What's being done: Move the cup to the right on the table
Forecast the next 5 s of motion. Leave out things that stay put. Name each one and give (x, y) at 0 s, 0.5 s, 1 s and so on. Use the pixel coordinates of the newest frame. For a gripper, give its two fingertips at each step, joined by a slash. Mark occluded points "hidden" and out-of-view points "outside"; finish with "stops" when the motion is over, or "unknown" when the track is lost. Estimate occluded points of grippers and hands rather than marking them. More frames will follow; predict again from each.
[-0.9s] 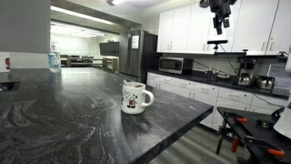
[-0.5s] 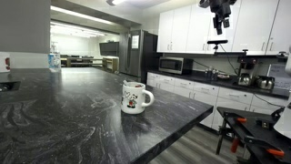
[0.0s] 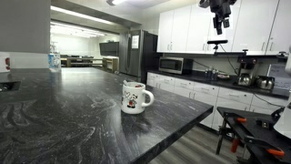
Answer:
white cartoon mug: (135, 98) (135, 98) (135, 98) (135, 98) (135, 98) (135, 98) (135, 98) (135, 97) (137, 91) (138, 86) (146, 78)
gripper: (219, 34)/(226, 28) (217, 35)/(224, 29) (198, 43)/(204, 40) (173, 54)/(178, 51) (158, 64)/(163, 62) (149, 77)/(154, 78) (140, 82)/(141, 83) (137, 88)/(138, 91) (137, 92)/(137, 93) (136, 88)/(136, 88) (143, 72)/(143, 72)

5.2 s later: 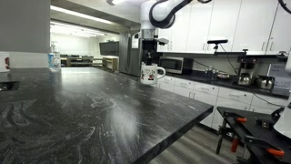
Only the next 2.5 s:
white cartoon mug: (151, 74) (158, 79) (162, 84) (161, 87) stops
gripper: (148, 71)/(148, 71) (155, 76)/(155, 76) (159, 80)/(159, 80) (156, 82)/(157, 82) (157, 81)/(160, 83) (166, 70)/(173, 72)

